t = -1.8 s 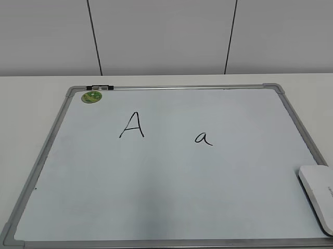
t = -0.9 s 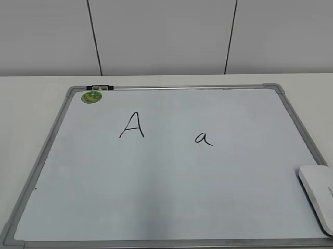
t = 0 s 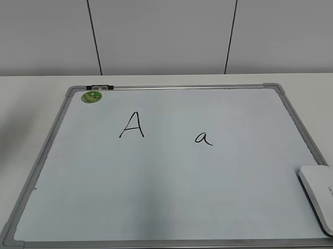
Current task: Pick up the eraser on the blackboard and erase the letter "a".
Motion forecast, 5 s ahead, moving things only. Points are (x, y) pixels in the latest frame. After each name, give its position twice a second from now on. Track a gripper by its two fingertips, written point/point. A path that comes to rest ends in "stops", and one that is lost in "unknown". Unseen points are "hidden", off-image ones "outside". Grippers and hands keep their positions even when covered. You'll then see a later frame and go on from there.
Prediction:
robot's left gripper: outside (7, 114)/(20, 113) (31, 130)/(43, 129) (35, 139)/(46, 138) (37, 144)/(48, 143) (43, 144)/(44, 143) stops
robot's right gripper: outside outside outside outside outside outside outside outside outside (319, 190)/outside (319, 196)/outside

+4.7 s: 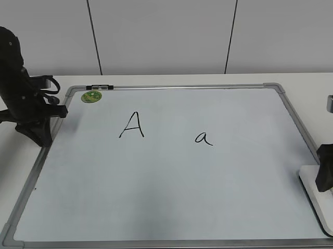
white eraser: (326, 199) (326, 199) (326, 199) (326, 199) (326, 199) (325, 189) (299, 164) (261, 146) (241, 140) (236, 143) (217, 146)
robot's right gripper: (321, 189)/outside (317, 199)/outside (311, 201)/outside (312, 201)/outside (313, 201)/outside (310, 191)/outside (280, 165)/(308, 163) (235, 139)/(259, 136) (223, 142)/(246, 140) (221, 144)/(243, 142) (194, 150)/(215, 144)

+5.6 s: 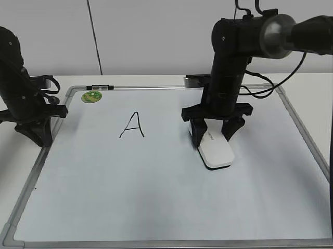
white eraser: (212, 145) (229, 138) (237, 136) (203, 150) (201, 117) (268, 70) (312, 79) (307, 117) (303, 127) (299, 129) (296, 131)
robot's right gripper: (199, 145)/(221, 142) (223, 135)/(246, 133) (221, 136)/(243, 133) (177, 154)/(200, 148) (174, 127)/(197, 121) (251, 51)/(279, 47) (304, 91)/outside (292, 121)/(317, 124) (288, 129)/(312, 131) (286, 129)/(309, 131) (282, 128)/(304, 130)

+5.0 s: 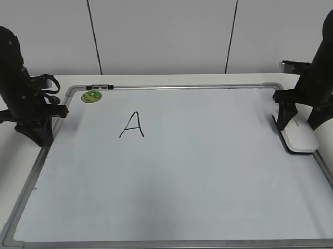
robot's left gripper: (45, 144)/(50, 143) (45, 144)/(50, 143) (45, 144)/(50, 143) (24, 140)/(49, 139) (19, 120)/(44, 119) outside/(22, 66) outside outside outside outside outside
robot's right gripper: (282, 128)/(304, 130) (281, 131)/(304, 132) (280, 124)/(308, 126) (281, 101)/(309, 104) (286, 71)/(311, 76) (304, 44)/(332, 50) (322, 64)/outside outside outside outside outside

